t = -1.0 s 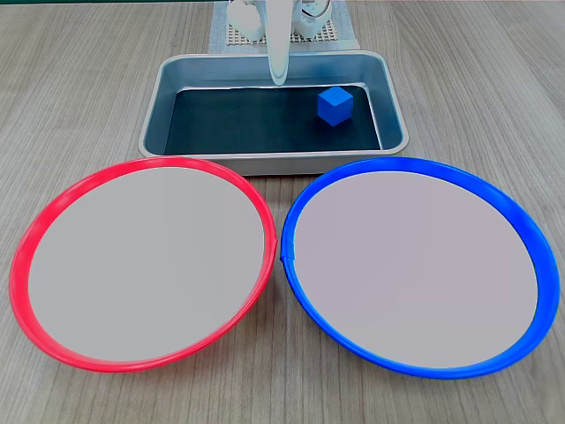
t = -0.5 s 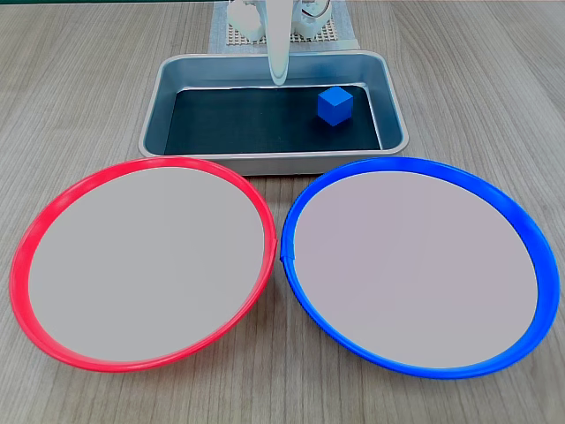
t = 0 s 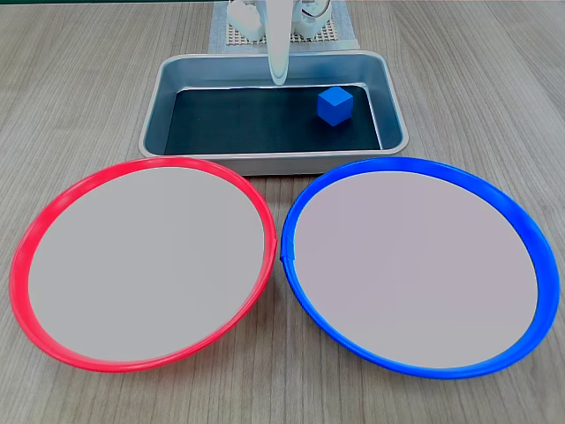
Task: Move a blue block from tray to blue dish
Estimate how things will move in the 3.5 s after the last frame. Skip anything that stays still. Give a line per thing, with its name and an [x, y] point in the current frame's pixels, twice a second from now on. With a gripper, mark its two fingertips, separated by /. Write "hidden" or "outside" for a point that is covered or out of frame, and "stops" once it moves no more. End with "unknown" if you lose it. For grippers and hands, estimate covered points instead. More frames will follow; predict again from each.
blue block: [335, 106] [335, 106] [335, 106] [328, 88] [360, 144] [403, 219] [446, 294] [446, 294]
white robot gripper: [279, 83]/[279, 76] [312, 49]/[315, 18] [314, 77]/[336, 93] [316, 77]/[334, 94] [303, 70]/[313, 78] [287, 63]/[288, 61] [270, 56]/[264, 45] [272, 81]/[269, 73]

